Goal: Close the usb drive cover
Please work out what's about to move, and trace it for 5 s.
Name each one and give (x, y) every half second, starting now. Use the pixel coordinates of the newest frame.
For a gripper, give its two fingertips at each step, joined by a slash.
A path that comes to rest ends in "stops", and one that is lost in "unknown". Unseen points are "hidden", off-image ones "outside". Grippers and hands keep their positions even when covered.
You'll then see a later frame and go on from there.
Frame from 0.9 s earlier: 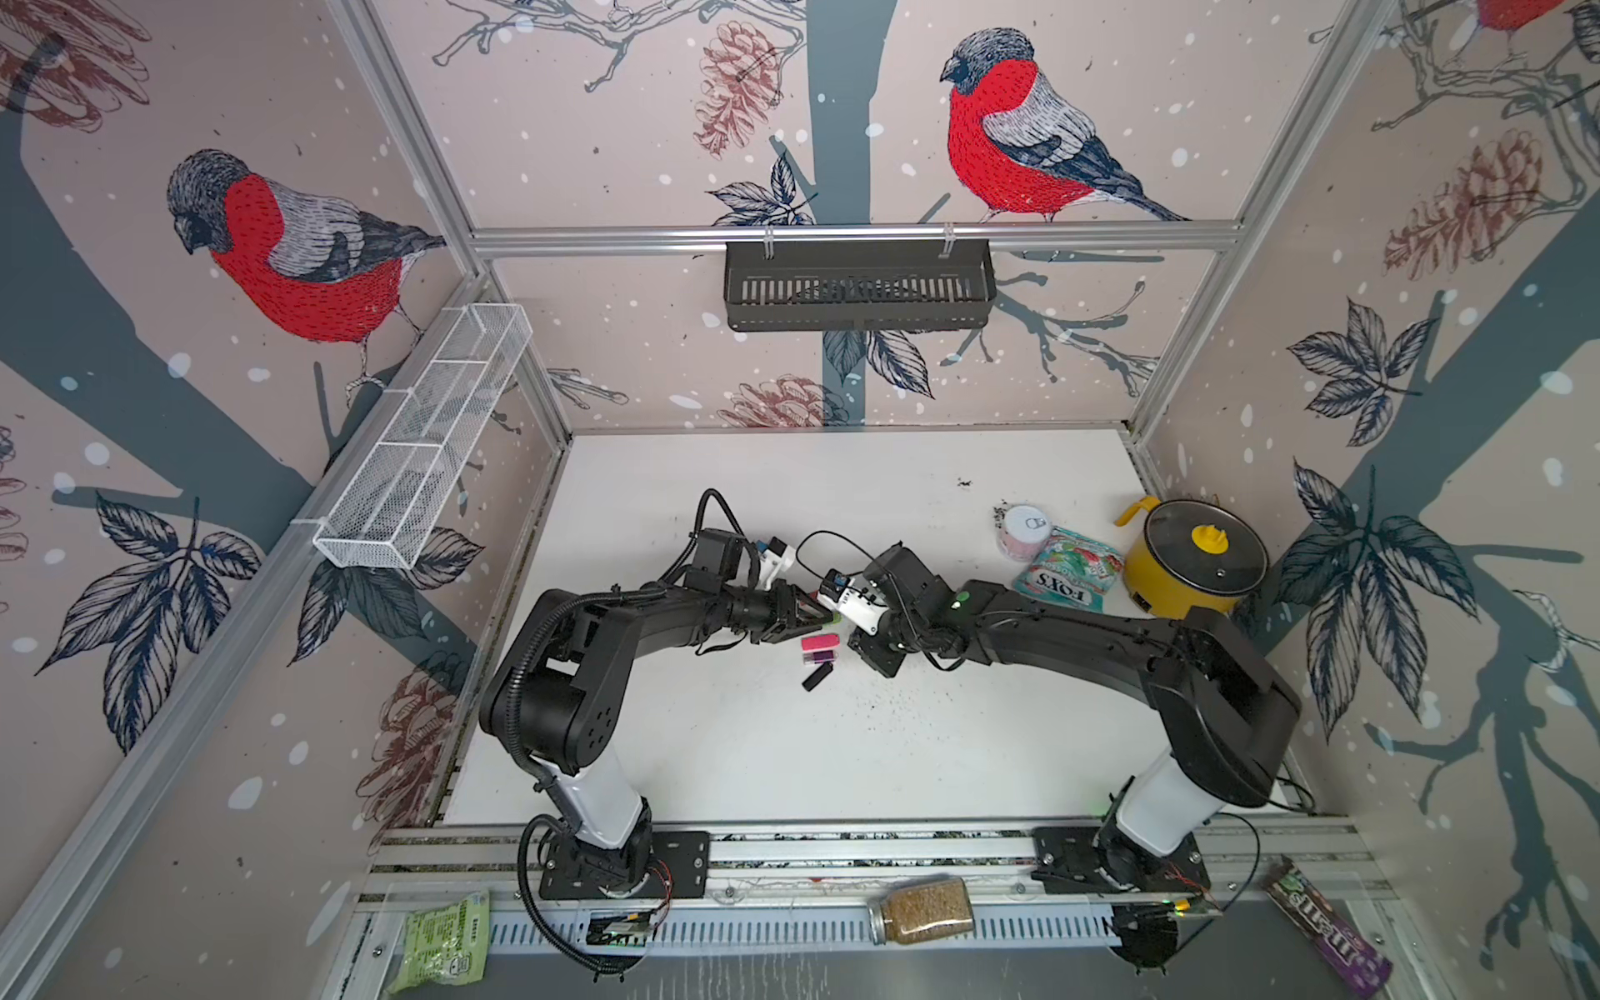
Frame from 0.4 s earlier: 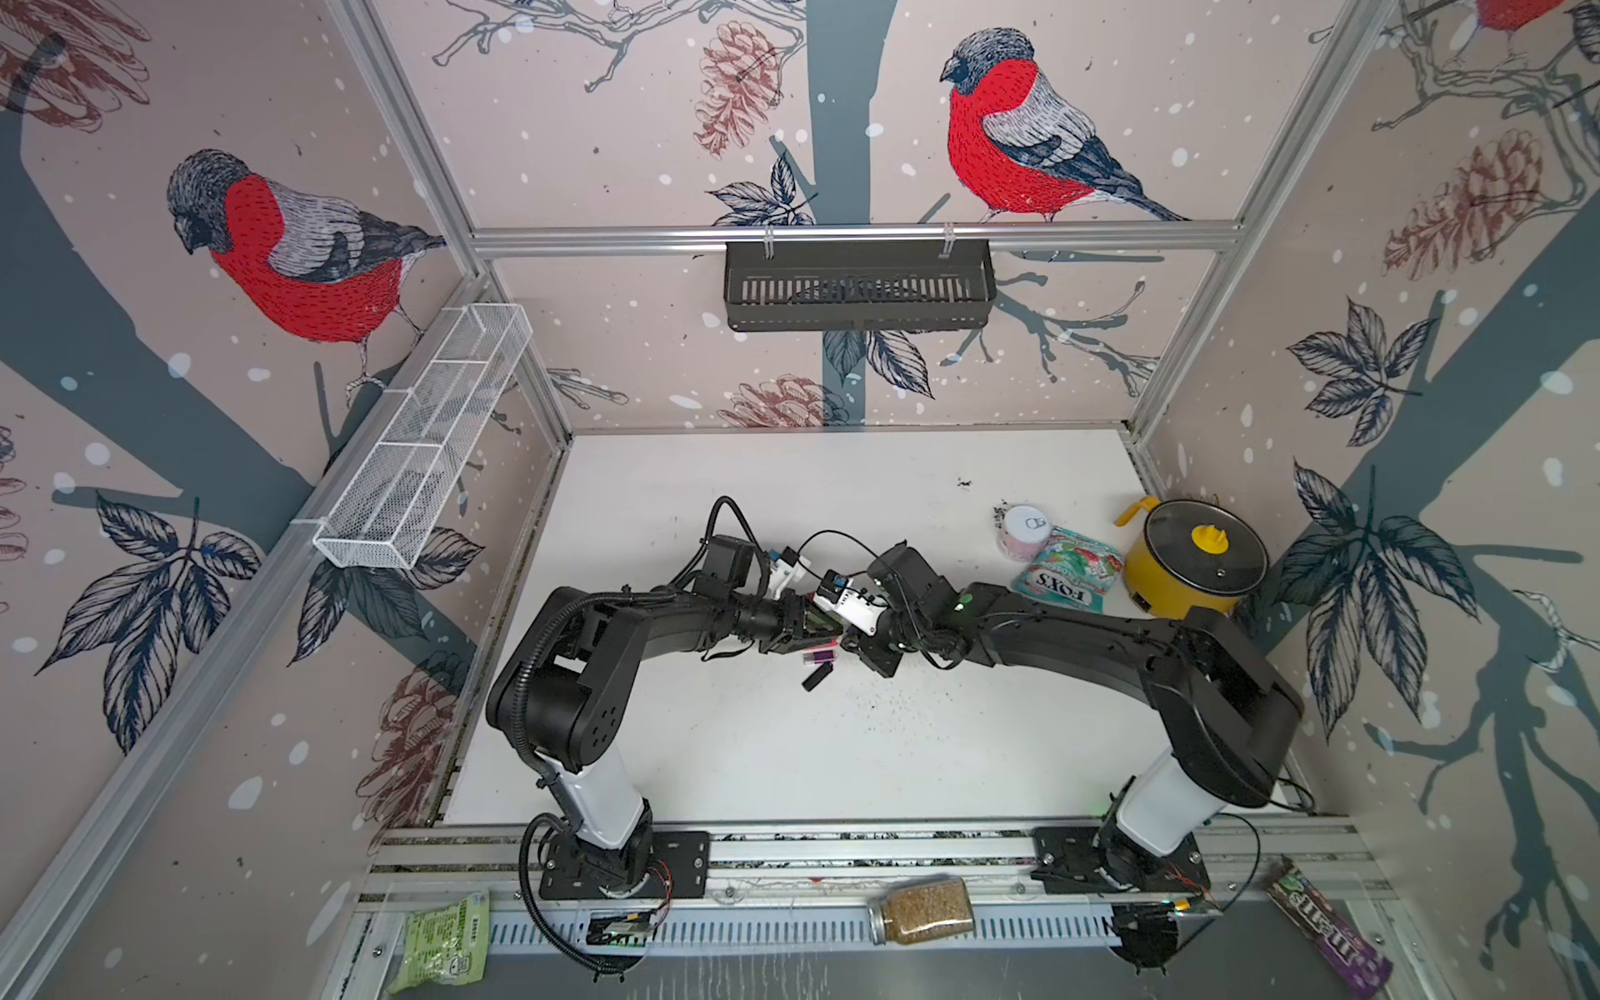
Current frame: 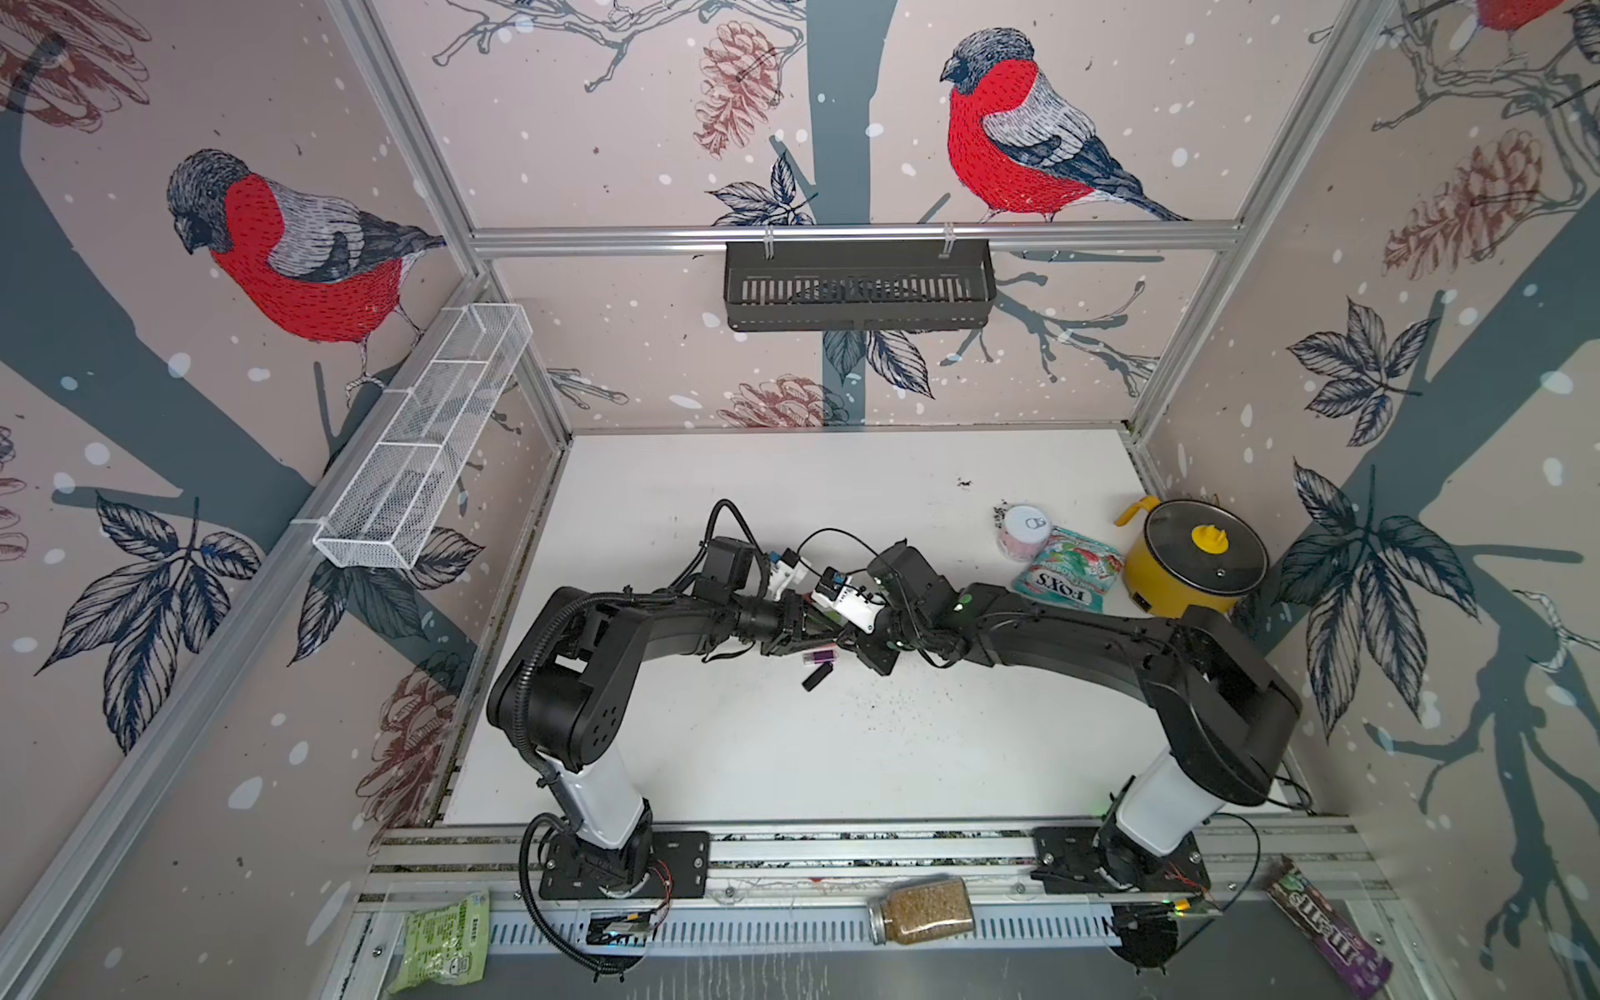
robot's right gripper: (839, 641)/(843, 633) (837, 638)/(843, 627) (897, 641)/(910, 616) (927, 649)/(938, 624) (922, 643)/(928, 630) (907, 631)/(910, 623) (861, 631)/(864, 624) stops

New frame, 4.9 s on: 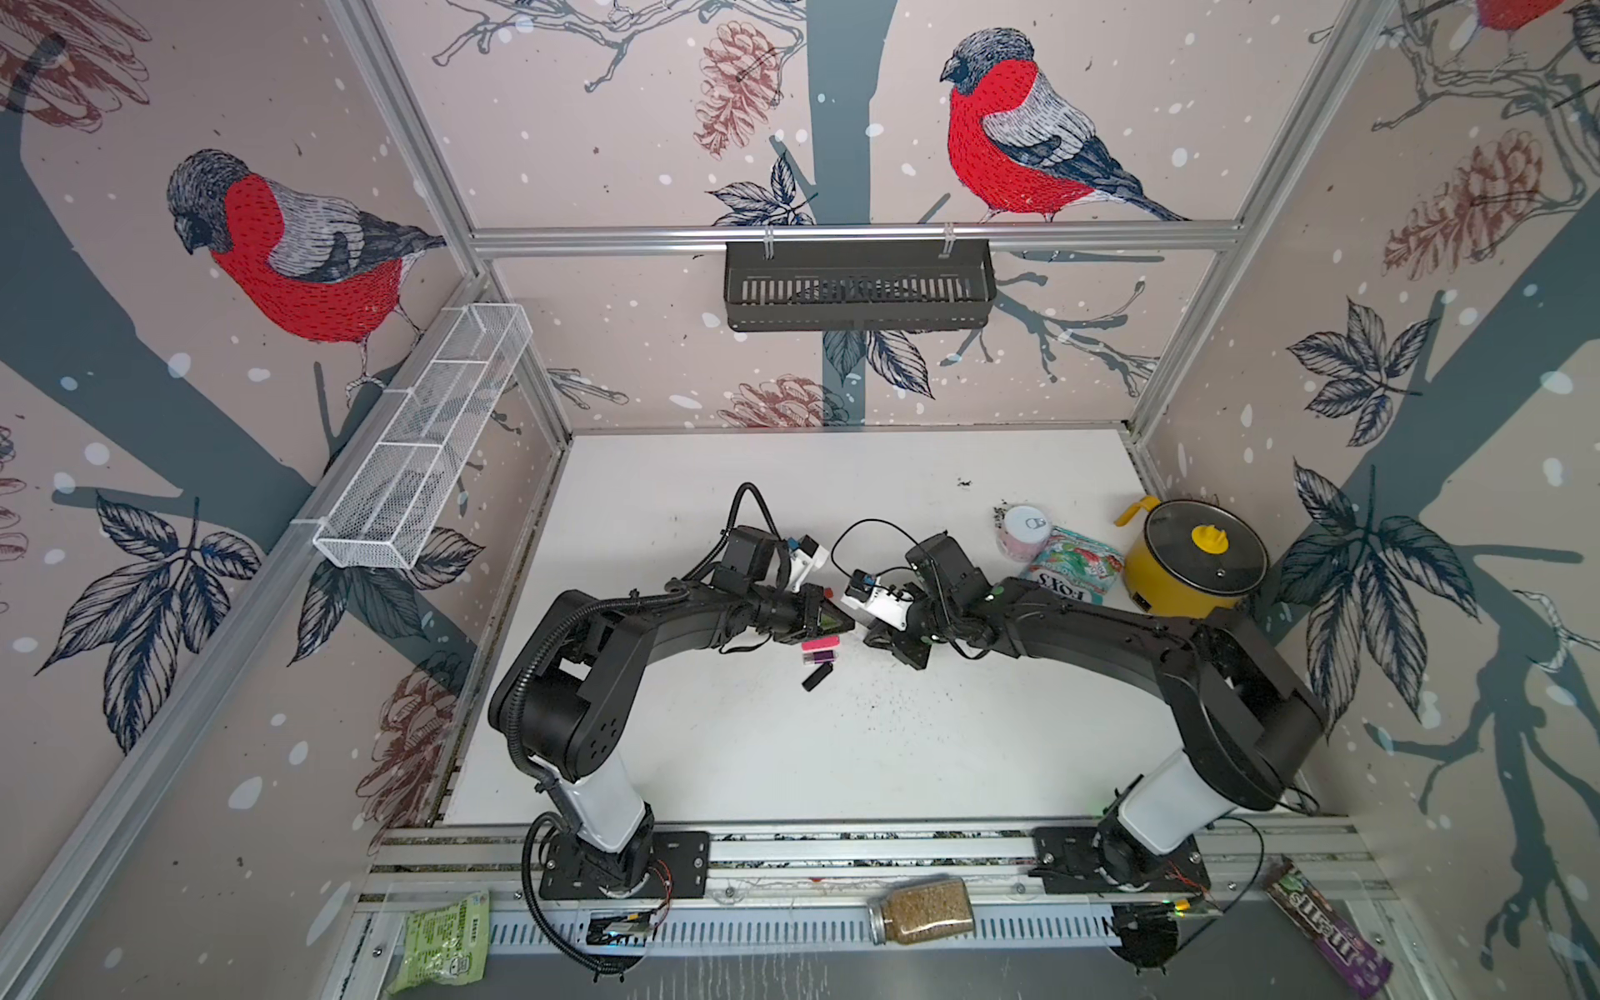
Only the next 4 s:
white usb drive: (850, 623) (846, 623) (845, 620) (819, 655) (820, 677) (826, 696) stops
robot's left gripper: (854, 628)/(856, 628) (846, 628)/(850, 627) (835, 617)/(856, 612) (751, 591)/(783, 577) (728, 589)/(760, 572) (728, 589)/(760, 573) (683, 568)/(724, 556) (611, 585)/(662, 575) (606, 570)/(666, 557)
robot's right gripper: (862, 638)/(865, 630) (854, 640)/(856, 632) (850, 636)/(852, 628) (835, 661)/(836, 652) (834, 700)/(832, 690) (836, 710)/(831, 689) (892, 649)/(909, 590) (1024, 581)/(1084, 575) (1047, 560)/(1109, 564)

